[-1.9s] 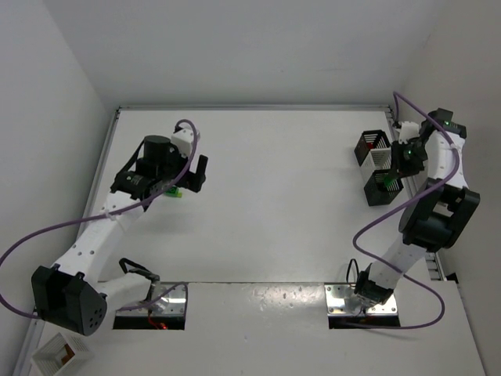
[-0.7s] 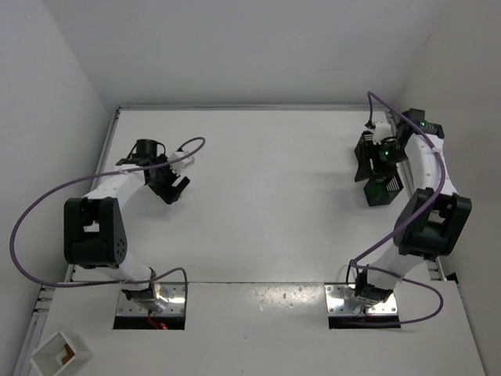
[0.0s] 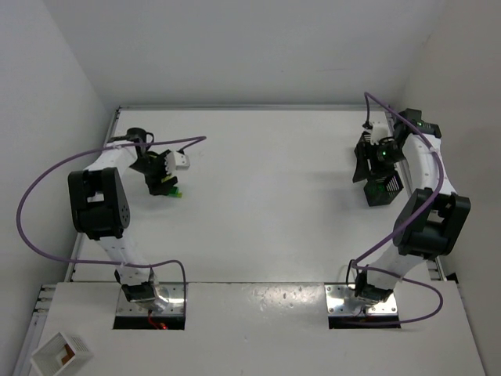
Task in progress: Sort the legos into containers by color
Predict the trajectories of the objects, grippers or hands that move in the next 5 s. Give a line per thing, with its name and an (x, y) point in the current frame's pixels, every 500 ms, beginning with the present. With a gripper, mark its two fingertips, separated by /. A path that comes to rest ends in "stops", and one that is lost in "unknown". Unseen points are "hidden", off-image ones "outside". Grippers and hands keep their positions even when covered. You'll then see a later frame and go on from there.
green lego brick: (171, 192) hidden hidden hidden hidden hidden (251, 177) (250, 175) (249, 173) (251, 176) (254, 181)
robot's left gripper: (166, 177)/(169, 194) (168, 184)/(169, 202) (171, 182)/(170, 202) (174, 186)/(173, 198) (176, 193)/(175, 201) (200, 180)/(201, 189) (249, 176)/(252, 185) (249, 171)/(254, 179) (247, 170)/(252, 178) (250, 176)/(254, 185) (252, 178)/(256, 186)
robot's right gripper: (354, 181)/(367, 179) (353, 180)/(366, 179) (353, 182)/(366, 181) (353, 182)/(366, 181) (332, 180)/(342, 181) (297, 180)/(303, 183) (263, 172)/(269, 172) (253, 177)/(259, 177) (249, 181)/(255, 183) (250, 177)/(256, 178) (249, 178)/(254, 179)

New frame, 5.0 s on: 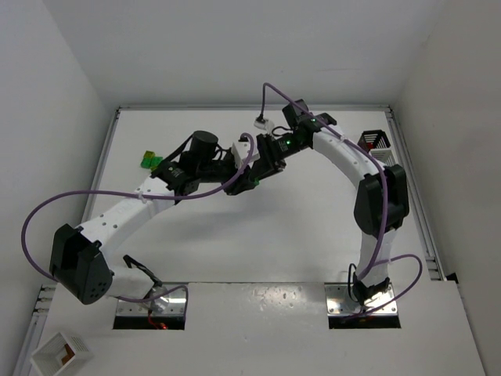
green lego brick: (254, 181) (284, 166) (321, 160) (374, 168) (389, 183) (384, 189) stops
robot's left gripper: (252, 177)/(255, 186) (245, 169)/(256, 192) (200, 159)/(221, 178) (159, 159)/(186, 170) (144, 164)/(171, 170) (129, 156)/(155, 160) (132, 158)/(149, 160) (127, 162)/(143, 164) (128, 169)/(146, 171) (136, 167)/(152, 170) (142, 161)/(154, 163)
robot's right gripper: (249, 178)/(254, 180) (257, 177)/(260, 177) (350, 152)/(355, 152) (398, 168)/(405, 168) (392, 172)/(401, 173) (379, 167)/(391, 168) (358, 174)/(370, 174) stops

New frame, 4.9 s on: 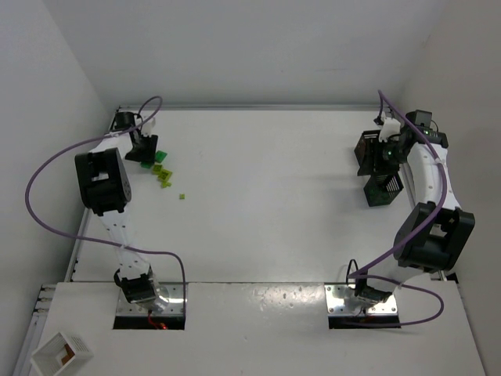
green square lego brick: (146, 164) hidden hidden (183, 150) (214, 164) (248, 179) (255, 181) (274, 175) (357, 173) (394, 173) (383, 182)
robot's left gripper: (141, 161)/(154, 163) (144, 166)/(155, 167) (146, 166)/(154, 167) (147, 152)/(154, 154) (228, 176)/(232, 184) (250, 180)/(254, 187) (252, 180)/(256, 188) (237, 172)/(250, 192) (185, 155)/(208, 166) (158, 159)/(183, 167) (156, 162)/(181, 169)
robot's right gripper: (359, 174)/(370, 173) (359, 174)/(370, 174) (357, 173)/(368, 173) (325, 175)/(331, 177) (288, 161)/(292, 164) (264, 176)/(268, 179) (251, 179)/(255, 181) (265, 177)/(267, 178) (357, 168)/(361, 169) (391, 171)/(396, 172) (390, 172)/(400, 174)

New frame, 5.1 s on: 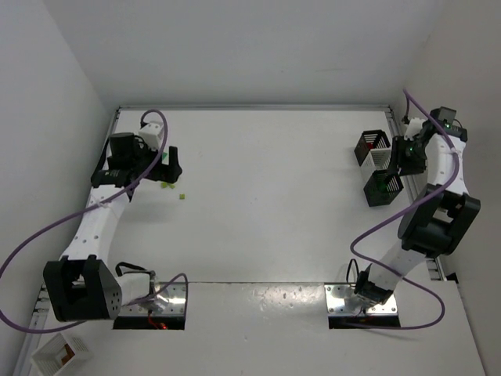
green square lego brick: (160, 157) (160, 157) (160, 157) (160, 157) (160, 157) (160, 157) hidden hidden (186, 144) (234, 169) (254, 186)
lime square lego brick: hidden (164, 170) (164, 170) (164, 170) (164, 170) (164, 170) (164, 170) (164, 171) (158, 182) hidden hidden
robot's left gripper: (156, 164)/(181, 170) (157, 149)/(180, 151) (161, 138)/(182, 144) (162, 140)/(181, 146) (155, 146)/(174, 151) (155, 154)/(172, 159) (158, 161)/(171, 166) (162, 162)/(169, 165) (180, 144)/(187, 148) (239, 177)/(243, 185) (253, 192)/(256, 200)
robot's right gripper: (389, 173)/(400, 174) (374, 170)/(385, 172) (365, 177)/(375, 179) (364, 177)/(373, 179) (363, 177)/(373, 179) (363, 177)/(372, 179) (362, 177)/(372, 179) (361, 176)/(369, 178) (321, 180)/(328, 182) (284, 171)/(289, 174) (265, 176)/(270, 179)

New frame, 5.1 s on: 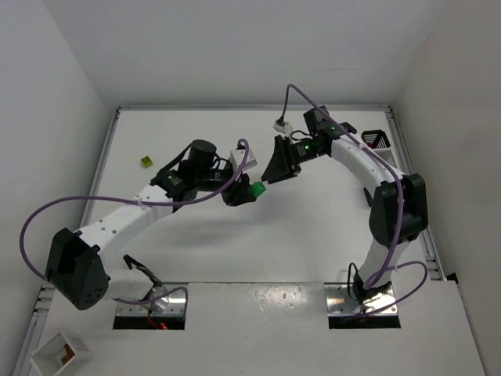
green square lego brick: (258, 189) (262, 192) (262, 193) (330, 167) (389, 172) (388, 182) (386, 188) stops
robot's left gripper: (253, 190)/(257, 199) (257, 192)/(260, 201) (253, 188)/(259, 203) (223, 165)/(241, 183) (180, 157)/(204, 170) (169, 159)/(193, 171) (151, 164)/(176, 169) (141, 152)/(164, 156) (135, 148)/(153, 156) (141, 159)/(155, 167) (149, 163)/(155, 168)
robot's right gripper: (262, 179)/(267, 182) (251, 190)/(256, 192) (255, 195)/(257, 196) (321, 161)/(325, 162) (386, 173)/(392, 172) (388, 177)/(396, 176) (379, 166)/(406, 162) (367, 161)/(394, 157) (362, 171)/(387, 170) (358, 171)/(379, 171) (354, 171)/(369, 172)

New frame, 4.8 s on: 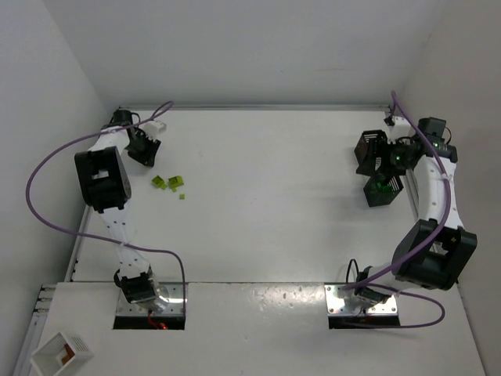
lime square lego brick: hidden hidden (225, 172) (230, 174) (234, 180) (235, 184) (260, 172) (320, 156) (345, 160) (369, 164) (379, 166)
robot's left gripper: (147, 161)/(154, 166) (161, 163)/(167, 167) (212, 165)/(216, 172) (230, 173)/(234, 181) (234, 182)/(237, 189) (234, 182)/(238, 190) (224, 174)/(236, 192) (206, 164)/(225, 181) (186, 157)/(210, 169) (175, 159)/(199, 170) (154, 166)/(177, 177)
robot's right gripper: (358, 171)/(376, 171) (320, 169)/(329, 171) (265, 166)/(271, 171) (237, 175)/(242, 184) (231, 177)/(235, 186) (231, 181)/(231, 184) (246, 179)/(246, 180) (315, 152)/(319, 152) (382, 148)/(386, 148) (383, 154)/(388, 154) (373, 152)/(387, 152)

